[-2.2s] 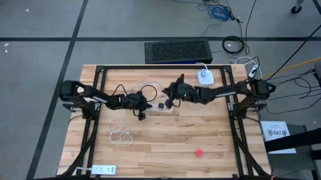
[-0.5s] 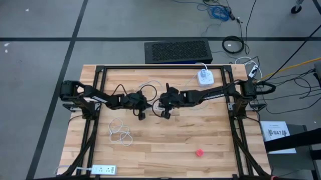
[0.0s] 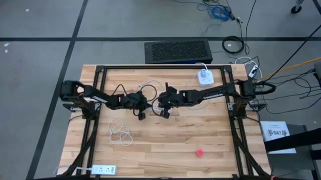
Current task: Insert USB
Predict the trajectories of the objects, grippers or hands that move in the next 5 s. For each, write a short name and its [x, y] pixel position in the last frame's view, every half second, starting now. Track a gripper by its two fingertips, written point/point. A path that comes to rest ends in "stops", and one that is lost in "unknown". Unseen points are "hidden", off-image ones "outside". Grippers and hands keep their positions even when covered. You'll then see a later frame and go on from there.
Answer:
beige power strip: [159, 108] [159, 108] [159, 108] [159, 108] [159, 108] [159, 107] [162, 107] [166, 108] [168, 109] stops
robot's left gripper: [151, 107]/[151, 107] [151, 107]/[151, 107] [151, 107]/[151, 107] [151, 107]/[151, 107] [151, 107]/[151, 107] [151, 107]/[151, 107] [153, 106]/[153, 106] [159, 110]/[159, 110] stops
robot's right gripper: [160, 103]/[160, 103] [161, 104]/[161, 104] [162, 105]/[162, 105] [163, 104]/[163, 104] [162, 102]/[162, 102] [162, 103]/[162, 103] [166, 105]/[166, 105] [169, 105]/[169, 105] stops

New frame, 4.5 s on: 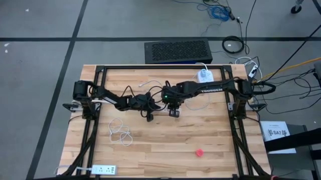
beige power strip: [168, 109] [168, 110] [168, 110] [168, 110] [168, 111] [168, 111] [167, 109] [161, 107] [153, 107] [141, 106] [136, 105]
black USB charger: hidden hidden hidden hidden hidden hidden [169, 107] [162, 105] [154, 105] [143, 105] [138, 103]
short white USB cable: [154, 91] [154, 91] [154, 91] [154, 91] [154, 91] [154, 91] [154, 90] [151, 89] [149, 89] [146, 88] [144, 88]
robot's left gripper: [159, 110]/[159, 110] [159, 110]/[159, 110] [159, 110]/[159, 110] [159, 110]/[159, 110] [159, 110]/[159, 110] [159, 110]/[159, 110] [158, 108]/[158, 108] [154, 101]/[154, 101] [148, 106]/[148, 106] [145, 106]/[145, 106] [138, 107]/[138, 107]
robot's right gripper: [171, 106]/[171, 106] [170, 105]/[170, 105] [171, 104]/[171, 104] [170, 107]/[170, 107] [169, 108]/[169, 106] [168, 107]/[169, 104] [176, 104]/[177, 98] [181, 107]/[182, 101] [185, 106]/[186, 100] [171, 112]/[173, 106] [156, 110]/[156, 110]

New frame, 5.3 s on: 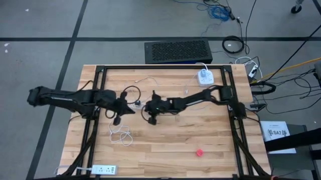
beige power strip: [136, 105] [136, 98] [135, 91] [135, 87] stops
black USB charger: [138, 103] [137, 96] [136, 89] [136, 84] stops
short white USB cable: [144, 89] [141, 84] [138, 79] [136, 76] stops
white power strip: [104, 170] [104, 170] [104, 170] [104, 169] [106, 166] [107, 162] [108, 155] [109, 147] [115, 143] [125, 140] [136, 137]
tangled white cable: [120, 132] [120, 132] [120, 132] [120, 132] [120, 132] [120, 132] [120, 131] [120, 130] [123, 128] [132, 126] [142, 124]
robot's left gripper: [134, 112]/[134, 112] [131, 120]/[131, 120] [126, 132]/[126, 132] [114, 152]/[114, 152] [108, 171]/[108, 171] [120, 164]/[120, 164] [125, 153]/[125, 153] [104, 147]/[104, 147] [108, 144]/[108, 144] [122, 139]/[122, 139] [134, 136]/[134, 136]
robot's right gripper: [145, 110]/[145, 110] [142, 97]/[142, 97] [147, 93]/[147, 93] [166, 114]/[166, 114] [178, 129]/[178, 129] [179, 131]/[179, 131] [179, 131]/[179, 131] [179, 131]/[179, 131] [179, 131]/[179, 131] [184, 135]/[184, 135] [204, 150]/[204, 149]

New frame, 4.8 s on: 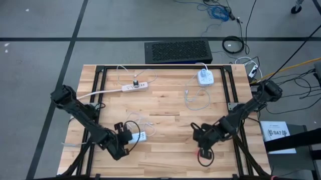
tangled white cable: [140, 125] [144, 123] stops
red USB charger: [199, 152] [199, 152] hidden hidden hidden [187, 132] hidden hidden [191, 136] [191, 136] hidden
robot's left gripper: [130, 138]/[130, 138] [134, 135]/[134, 135] stops
robot's right gripper: [196, 145]/[196, 145] [206, 153]/[206, 153] [199, 152]/[199, 152] [190, 133]/[190, 133] [189, 131]/[192, 124] [183, 130]/[186, 124] [192, 139]/[194, 136] [188, 135]/[192, 128] [196, 133]/[196, 127] [194, 136]/[194, 136] [183, 123]/[183, 123]

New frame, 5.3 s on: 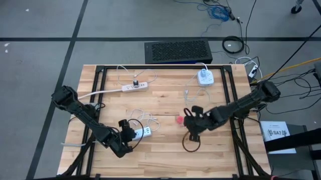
white power strip: [139, 134] [140, 132] [142, 130] [142, 130] [143, 130] [144, 131] [146, 131] stops
tangled white cable: [145, 120] [146, 118] [147, 116] [148, 116] [148, 116] [149, 116] [151, 116] stops
red USB charger: [180, 120] [180, 120] [180, 120] hidden hidden hidden hidden hidden [152, 130] hidden hidden
robot's left gripper: [135, 133]/[135, 133] [138, 131]/[138, 131] [138, 130]/[138, 130] [138, 130]/[139, 130] [138, 130]/[138, 130] [141, 131]/[141, 131] [143, 132]/[143, 132] stops
robot's right gripper: [188, 123]/[188, 123] [180, 130]/[180, 130] [179, 124]/[182, 120] [178, 122]/[183, 114] [183, 119]/[180, 110] [185, 118]/[177, 114] [180, 117]/[175, 114] [171, 125]/[168, 122] [151, 132]/[150, 128] [149, 133]/[149, 128] [163, 128]/[162, 124]

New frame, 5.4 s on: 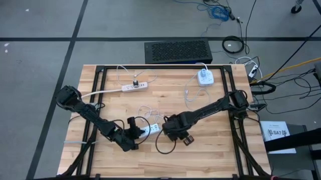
red USB charger: hidden hidden [177, 135] hidden hidden hidden [172, 121] hidden hidden hidden hidden
robot's right gripper: [179, 135]/[177, 132] [181, 141]/[178, 138] [181, 138]/[178, 129] [174, 136]/[173, 136] [172, 129]/[172, 129] [173, 129]/[173, 129] [171, 121]/[171, 121] [175, 117]/[175, 117] [177, 121]/[178, 118] [178, 123]/[179, 119] [182, 122]/[183, 119]

